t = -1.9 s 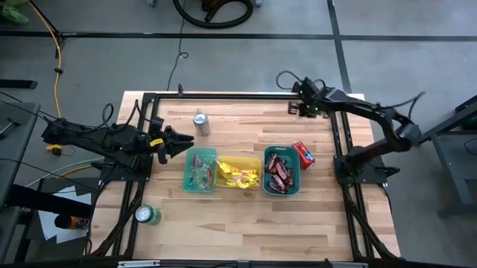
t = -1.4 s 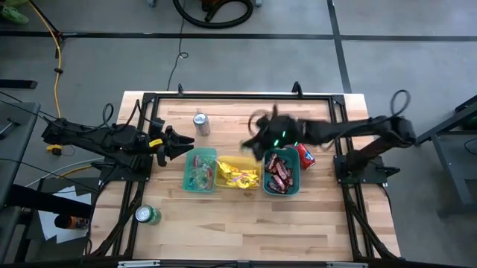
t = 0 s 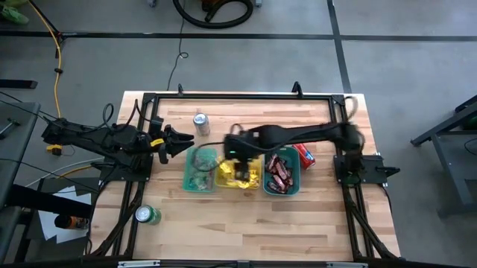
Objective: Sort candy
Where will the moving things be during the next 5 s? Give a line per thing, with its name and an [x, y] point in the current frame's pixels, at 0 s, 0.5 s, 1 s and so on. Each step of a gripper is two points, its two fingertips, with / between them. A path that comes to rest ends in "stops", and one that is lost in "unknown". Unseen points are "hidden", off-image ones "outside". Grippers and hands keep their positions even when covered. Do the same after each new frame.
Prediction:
red soda can: [303, 155] [303, 155] [303, 155] [303, 155] hidden [298, 149] [299, 149] [298, 141] [294, 136] [291, 139] [294, 140]
robot's left gripper: [194, 138]/[194, 143] [203, 135]/[203, 141] [211, 145]/[211, 150] stops
robot's right gripper: [232, 167]/[233, 157] [290, 160]/[295, 156] [306, 155]/[314, 149] [308, 161]/[316, 154] [306, 164]/[314, 157] [302, 159]/[310, 151] [302, 164]/[310, 154] [303, 161]/[315, 150] [298, 151]/[311, 144] [286, 143]/[299, 136] [293, 150]/[304, 143]

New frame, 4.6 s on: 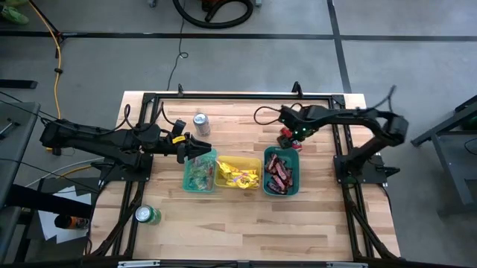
red soda can: [291, 139] [295, 141] [285, 137] [271, 144] [266, 147] [265, 148] [265, 148] [263, 148] [262, 150] [262, 152] [253, 142]
robot's left gripper: [211, 147]/[211, 150] [211, 148]/[211, 151] [227, 140]/[227, 149] [251, 135]/[251, 148] [246, 126]/[247, 144] [249, 124]/[251, 143] [247, 129]/[246, 151] [246, 131]/[245, 154] [256, 132]/[253, 156] [259, 138]/[255, 160] [254, 136]/[252, 152]
robot's right gripper: [286, 144]/[298, 138] [297, 148]/[306, 141] [290, 147]/[295, 136] [273, 159]/[276, 146] [271, 163]/[274, 150] [271, 163]/[274, 150] [272, 164]/[274, 151] [269, 164]/[270, 150] [266, 163]/[267, 149] [267, 165]/[266, 150] [270, 155]/[270, 134]

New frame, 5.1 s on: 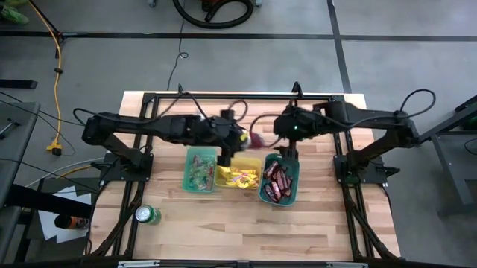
red soda can: [251, 140] [233, 121] [234, 118] [234, 120] [236, 119] [244, 109] [257, 104] [296, 120] [294, 124] stops
robot's left gripper: [247, 131]/[246, 147] [220, 113]/[222, 127] [224, 113]/[225, 125] [224, 114]/[225, 126] [223, 114]/[223, 129] [201, 119]/[204, 132] [196, 119]/[199, 132] [199, 121]/[202, 133] stops
robot's right gripper: [273, 149]/[275, 129] [257, 142]/[260, 127] [240, 134]/[241, 118] [241, 132]/[241, 117] [241, 129]/[241, 118] [252, 113]/[256, 100] [258, 111]/[264, 98] [294, 123]/[302, 112] [293, 127]/[302, 119] [289, 128]/[302, 120] [290, 125]/[303, 115]

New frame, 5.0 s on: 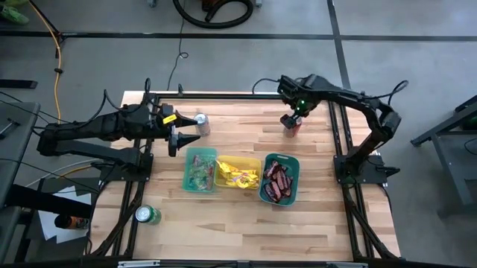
robot's left gripper: [198, 123]/[200, 136] [191, 118]/[193, 132] [193, 134]/[192, 137] [183, 140]/[183, 140] [179, 141]/[179, 141] [181, 143]/[181, 143] [182, 144]/[182, 144] [185, 146]/[185, 146] [187, 148]/[187, 148] [189, 152]/[189, 152] [189, 152]/[189, 152]
robot's right gripper: [290, 125]/[303, 115] [289, 97]/[302, 87] [292, 106]/[293, 104] [293, 122]/[293, 122] [302, 124]/[302, 124] [287, 149]/[287, 149] [294, 155]/[294, 155] [297, 159]/[297, 159] [296, 162]/[296, 162] [295, 167]/[295, 167] [295, 170]/[295, 170]

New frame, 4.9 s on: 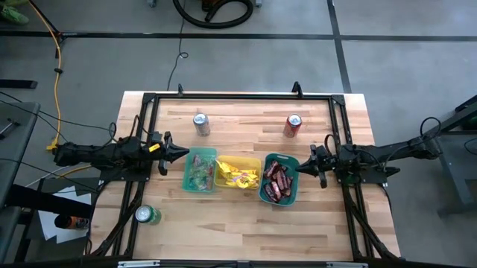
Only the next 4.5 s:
robot's right gripper: [295, 170]/[295, 170] [295, 170]/[295, 170] [295, 170]/[295, 170] [295, 170]/[295, 170] [295, 170]/[295, 170] [299, 148]/[299, 148] stops

